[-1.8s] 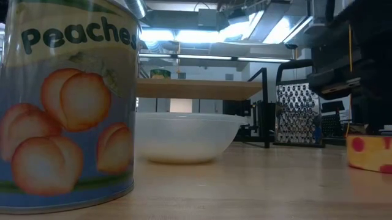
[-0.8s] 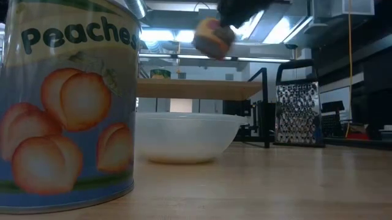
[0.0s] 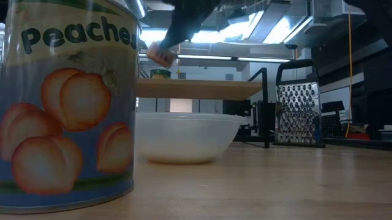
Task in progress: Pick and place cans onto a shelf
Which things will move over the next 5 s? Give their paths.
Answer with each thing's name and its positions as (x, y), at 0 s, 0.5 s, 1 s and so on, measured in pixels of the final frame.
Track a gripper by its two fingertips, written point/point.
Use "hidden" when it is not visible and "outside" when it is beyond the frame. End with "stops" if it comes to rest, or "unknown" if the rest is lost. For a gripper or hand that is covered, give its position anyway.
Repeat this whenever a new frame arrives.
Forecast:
short yellow can with red spots: (162, 55) (161, 68) (162, 70) (162, 71) stops
robot's left gripper: (88, 33)/(79, 29) (88, 33)/(79, 29) (88, 33)/(79, 29) (88, 33)/(79, 29) (88, 33)/(79, 29) (88, 33)/(79, 29) (87, 33)/(78, 28) (87, 33)/(79, 27) (92, 25)/(80, 13) (94, 21)/(80, 8) (94, 20)/(81, 7)
robot's right gripper: (160, 47)/(160, 48) (160, 60)/(160, 60) (163, 63)/(163, 63) (160, 67)/(160, 67) (160, 67)/(160, 67) (157, 63)/(157, 64) (161, 30)/(162, 31) (183, 7)/(182, 9) outside outside (279, 4)/(275, 8)

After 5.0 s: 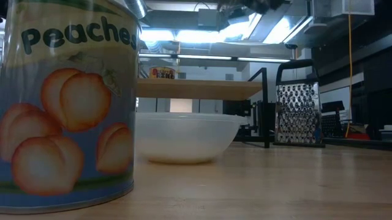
peaches can: (66, 100) (66, 100) (66, 100) (66, 100) (66, 100) (66, 100) (68, 100) (71, 100) (89, 101) (97, 102) (83, 43)
robot's right gripper: (279, 4)/(275, 8) (260, 33)/(257, 37) outside/(220, 9) outside outside outside outside outside/(104, 19) (116, 14)/(113, 20) (114, 16)/(114, 17) outside

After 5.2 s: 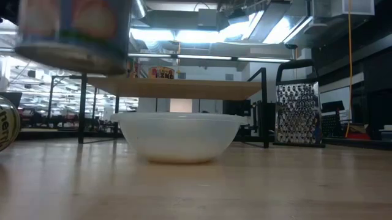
peaches can: (75, 7) hidden (173, 0) (203, 7) (218, 31) (225, 55) (227, 69) (227, 74) stops
robot's left gripper: (95, 23)/(83, 11) (95, 23)/(83, 11) (95, 23)/(83, 11) (95, 23)/(83, 11) (95, 23)/(83, 11) (100, 26)/(89, 15) stops
robot's right gripper: outside outside outside outside outside (224, 33)/(224, 33) (225, 56)/(225, 56) (228, 57)/(227, 58) (230, 61)/(229, 62) (229, 61)/(229, 61) (228, 58)/(228, 58)

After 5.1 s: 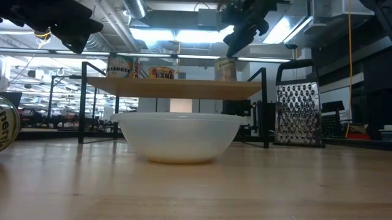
robot's left gripper: (100, 26)/(90, 15) (100, 26)/(90, 15) (100, 26)/(90, 15) (100, 26)/(90, 15) (102, 12)/outside (77, 17)/outside (34, 56)/(20, 40) (22, 65)/(5, 48) outside outside outside
robot's right gripper: (227, 56)/(227, 56) (229, 54)/(229, 54) (230, 55)/(229, 56) (231, 54)/(229, 55) (235, 14)/(232, 18) outside outside outside outside outside outside

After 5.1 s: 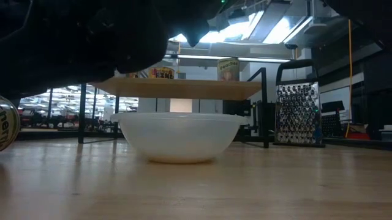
cherries can: (1, 123) (1, 123) (1, 123) (1, 123) (1, 122) (1, 121) (0, 115) (0, 110) (0, 112) (13, 90) (54, 40)
robot's left gripper: outside outside outside outside outside outside outside outside outside outside (27, 3)/(27, 2)
robot's right gripper: outside outside outside outside outside outside outside outside outside (46, 28)/(45, 34) (136, 22)/(134, 25)

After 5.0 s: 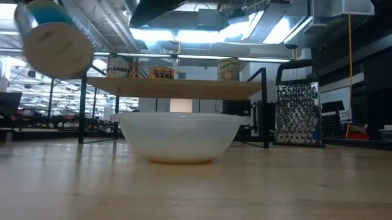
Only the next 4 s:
cherries can: (54, 40) (42, 73) (35, 100) (34, 116) (45, 116) (60, 118) (65, 118) stops
robot's left gripper: (27, 3)/(27, 2) (23, 35)/(23, 35) (20, 82)/(20, 82) (20, 93)/(20, 93) (42, 92)/(42, 92) (66, 96)/(66, 96) (73, 97)/(74, 97) (84, 76)/(84, 75) (70, 39)/(64, 36)
robot's right gripper: (136, 22)/(134, 25) (121, 12)/(121, 15) (118, 12)/(117, 15) (118, 14)/(118, 17) (118, 14)/(118, 17) (118, 14)/(118, 17) (121, 17)/(120, 19) (181, 58)/(179, 58) (247, 70)/(243, 69)

